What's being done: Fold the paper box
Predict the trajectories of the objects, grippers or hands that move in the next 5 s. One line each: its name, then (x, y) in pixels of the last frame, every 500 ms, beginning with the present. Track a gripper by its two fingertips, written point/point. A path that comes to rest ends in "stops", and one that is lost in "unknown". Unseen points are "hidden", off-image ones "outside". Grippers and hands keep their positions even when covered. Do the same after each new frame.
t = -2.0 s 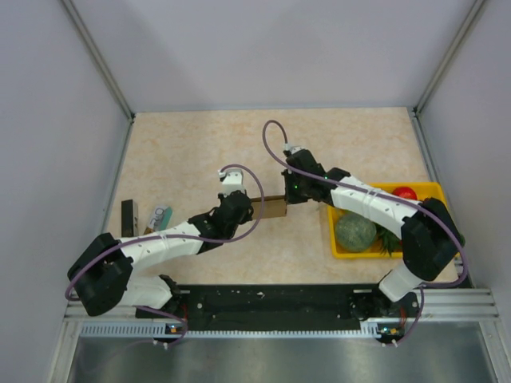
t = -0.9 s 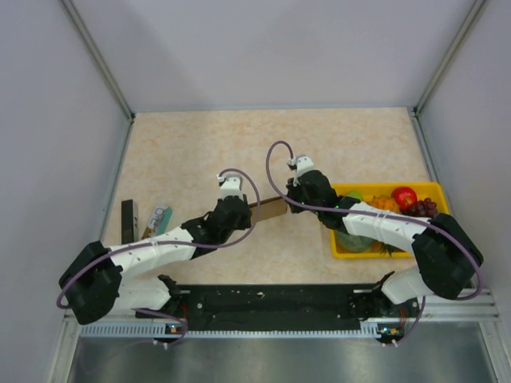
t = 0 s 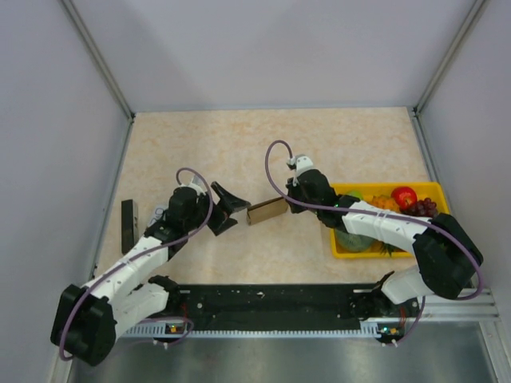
robot's left gripper: (237, 220)/(249, 204) (245, 215)/(248, 208) (245, 210)/(249, 203) (247, 209)/(250, 202) (248, 209)/(250, 207) stops
robot's right gripper: (287, 199)/(287, 199) (287, 200)/(287, 200) (286, 199)/(286, 199) (286, 199)/(286, 199) (287, 198)/(287, 198) (288, 197)/(288, 197) (288, 197)/(288, 197) (288, 207)/(303, 203) (284, 191)/(303, 206) (272, 194)/(283, 212) (270, 200)/(277, 213)

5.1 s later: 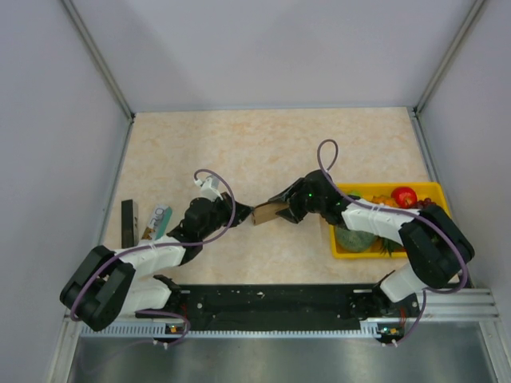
robot's left gripper: (252, 209)/(252, 209) (246, 221)/(252, 219) (235, 218)/(251, 213) (244, 220)/(259, 212) (244, 213)/(259, 207) (243, 214)/(258, 206) (249, 214)/(258, 208) stops
robot's right gripper: (270, 201)/(276, 212) (270, 203)/(273, 209) (271, 205)/(272, 209) (271, 206)/(272, 209) (271, 206)/(272, 209) (271, 205)/(272, 209) (277, 200)/(285, 216) (284, 198)/(292, 212) (283, 198)/(285, 204) (284, 200)/(286, 205) (288, 177)/(301, 184)

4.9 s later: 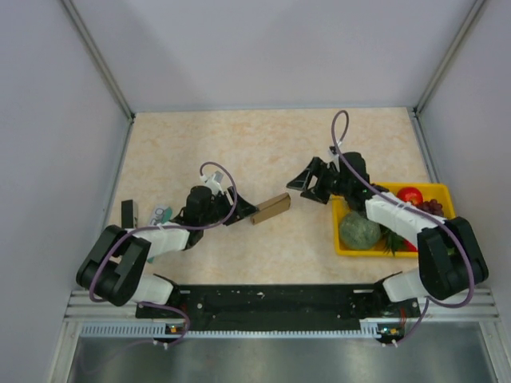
robot's left gripper: (248, 214)/(257, 209) (247, 214)/(257, 209) (247, 213)/(257, 209) (246, 213)/(256, 209) (246, 214)/(256, 209) (246, 214)/(256, 209) (246, 214)/(256, 210) (237, 218)/(251, 212) (233, 197)/(244, 191) (239, 213)/(249, 209) (238, 223)/(251, 219)
robot's right gripper: (288, 185)/(301, 193) (286, 191)/(295, 197) (284, 197)/(290, 203) (283, 194)/(289, 202) (283, 197)/(285, 199) (283, 190)/(288, 198) (283, 193)/(287, 198) (285, 194)/(286, 195) (281, 192)/(285, 196) stops

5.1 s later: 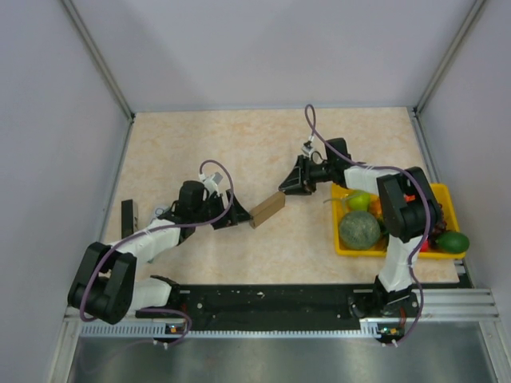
brown paper box: (267, 210) (266, 210) (266, 210) (265, 211) (266, 213) (270, 218) (275, 224) (279, 229) (279, 229) hidden (275, 223)
robot's left gripper: (238, 222)/(252, 217) (239, 221)/(253, 216) (240, 217)/(251, 212) (245, 215)/(250, 213) (246, 216)/(249, 215) (234, 215)/(248, 214) (254, 201)/(261, 201) (273, 220)/(280, 221) (224, 200)/(239, 203) (191, 209)/(208, 211) (186, 213)/(204, 215)
robot's right gripper: (279, 189)/(283, 193) (278, 189)/(282, 193) (278, 189)/(282, 193) (278, 193)/(282, 196) (278, 195)/(281, 198) (286, 190)/(299, 194) (293, 206)/(308, 207) (307, 216)/(324, 218) (288, 231)/(305, 218) (269, 247)/(285, 231) (269, 244)/(283, 233)

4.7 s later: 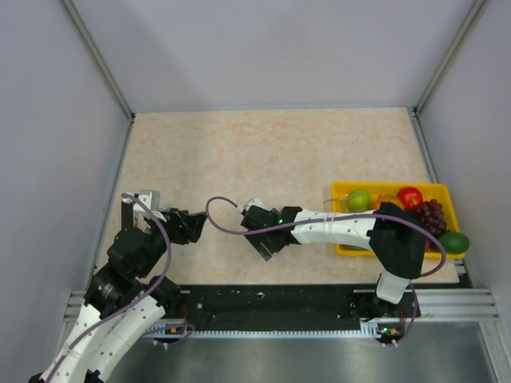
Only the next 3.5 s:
brown paper box: hidden (275, 223) (283, 191) (321, 174) (360, 157) (384, 149) (388, 149) (388, 149)
robot's left gripper: (188, 210)/(206, 212) (184, 212)/(201, 214) (185, 211)/(202, 213) (195, 204)/(212, 207) (201, 200)/(219, 203) stops
robot's right gripper: (268, 251)/(283, 237) (271, 241)/(284, 230) (281, 203)/(293, 196) (313, 165)/(326, 160) (353, 156)/(368, 154) (371, 159)/(387, 155) (331, 140)/(353, 133) (335, 192)/(367, 184)

